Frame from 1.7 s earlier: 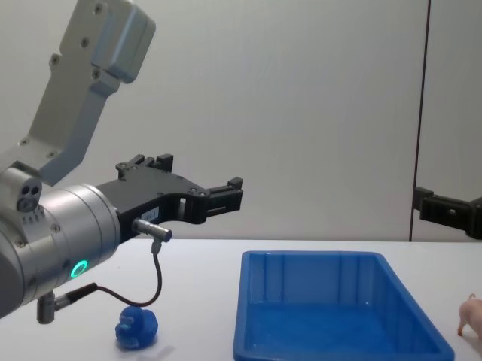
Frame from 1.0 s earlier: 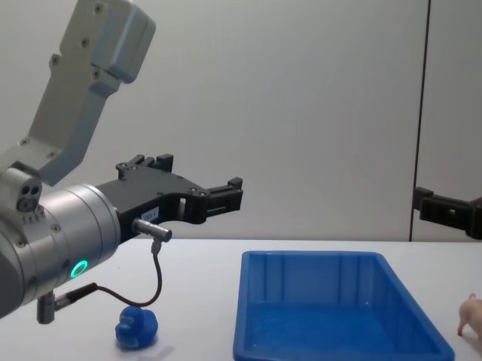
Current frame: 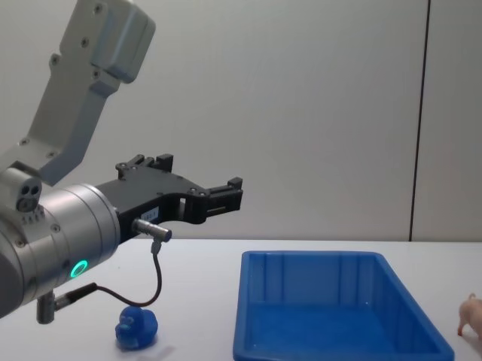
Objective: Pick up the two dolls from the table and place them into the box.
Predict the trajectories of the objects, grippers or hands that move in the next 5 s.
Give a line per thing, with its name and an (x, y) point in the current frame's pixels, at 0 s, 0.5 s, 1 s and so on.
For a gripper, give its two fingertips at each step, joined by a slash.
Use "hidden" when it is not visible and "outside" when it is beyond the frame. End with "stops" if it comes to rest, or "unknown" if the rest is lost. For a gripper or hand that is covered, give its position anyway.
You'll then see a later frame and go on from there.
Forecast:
brown toy lion: hidden hidden hidden hidden hidden hidden (446, 204) (404, 252) (335, 332) stops
right gripper: outside outside outside outside outside outside (448, 213)/(464, 205) (412, 224)/(436, 213) (351, 242)/(390, 226) (369, 235)/(417, 218) (418, 254)/(469, 239)

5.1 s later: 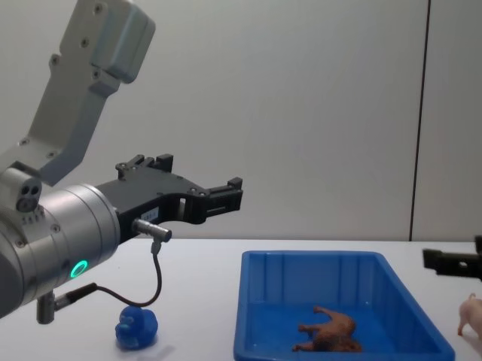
pink toy pig: (476, 317) (476, 317) (476, 317) (474, 314) (471, 310) (464, 269) (428, 212) (388, 261) (374, 323) (372, 329) (371, 329)
right gripper: (429, 259)/(480, 244) (461, 301)/(480, 286) (474, 328)/(480, 312) (476, 333)/(480, 318) (474, 326)/(480, 315) (465, 283)/(480, 274) (427, 226)/(448, 217) (380, 218)/(410, 204) (364, 219)/(409, 200) (401, 208)/(450, 190) (427, 205)/(476, 189)

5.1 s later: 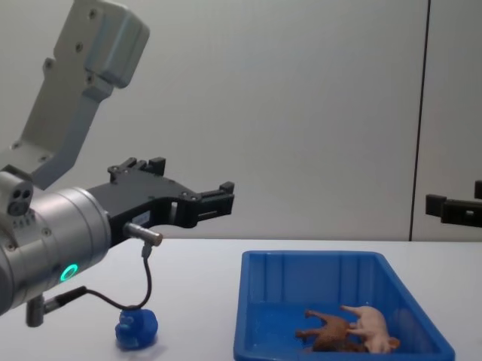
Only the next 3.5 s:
blue rubber duck: (136, 328) (136, 328) (136, 328) (136, 328) (136, 327) (135, 325) (148, 295) (205, 233)
left gripper: (160, 164)/(228, 189) (133, 200)/(199, 223) (115, 243)/(176, 262) (108, 279)/(165, 297) (112, 302)/(159, 319) (116, 312)/(152, 327) (132, 286)/(164, 298) (190, 226)/(221, 238)

